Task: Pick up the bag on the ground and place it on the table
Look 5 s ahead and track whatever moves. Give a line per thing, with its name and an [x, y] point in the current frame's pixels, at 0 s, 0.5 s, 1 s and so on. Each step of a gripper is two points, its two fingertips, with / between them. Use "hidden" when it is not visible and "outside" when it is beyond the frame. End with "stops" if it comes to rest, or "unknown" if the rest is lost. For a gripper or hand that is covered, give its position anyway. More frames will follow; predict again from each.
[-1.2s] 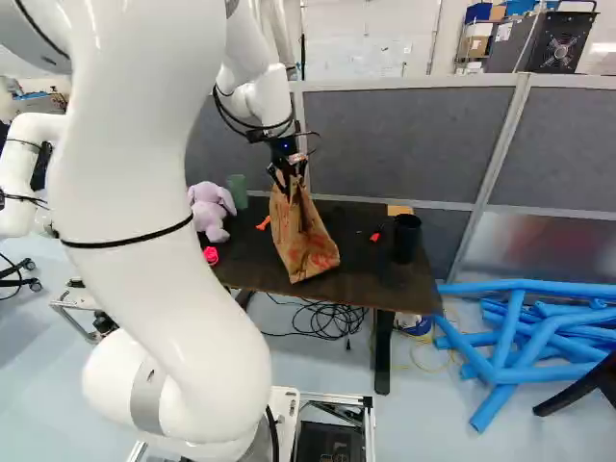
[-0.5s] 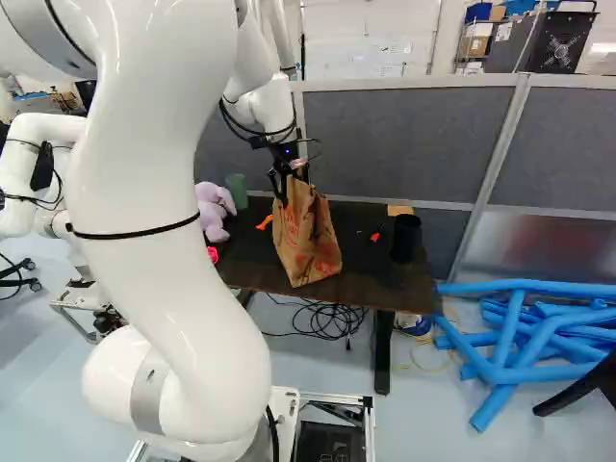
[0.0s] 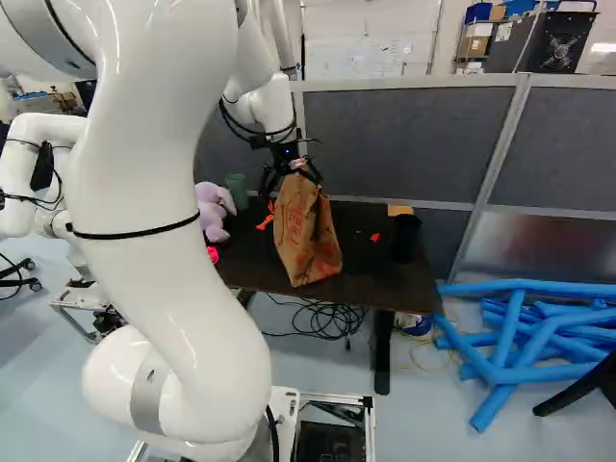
brown paper bag: [307, 232] [307, 232] [307, 232] [307, 232] [307, 232] [307, 232] [308, 227] [309, 219] [311, 211] [313, 201] [314, 194]
black gripper with orange fingertips: [272, 212]/[319, 196] [272, 208]/[319, 193] [275, 199]/[320, 186] [279, 188]/[324, 175] [280, 181]/[325, 167] stops

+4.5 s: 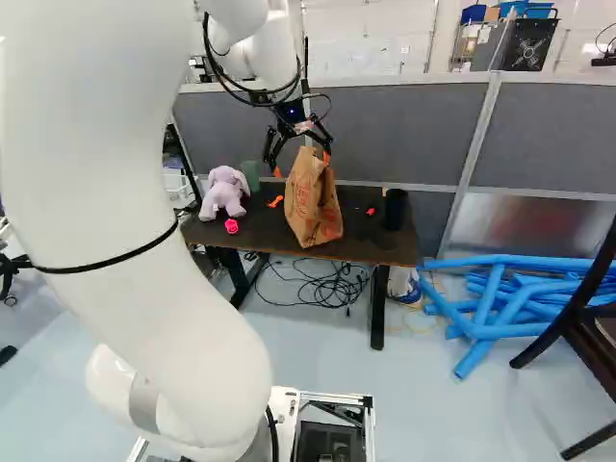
black gripper with orange fingertips: [280, 179]/[325, 166] [280, 179]/[325, 166] [280, 179]/[325, 166] [280, 180]/[325, 166] [280, 183]/[325, 169] [279, 188]/[324, 174] [277, 193]/[323, 178] [275, 199]/[322, 184] [272, 204]/[322, 191] [270, 210]/[318, 201] [269, 216]/[316, 211]

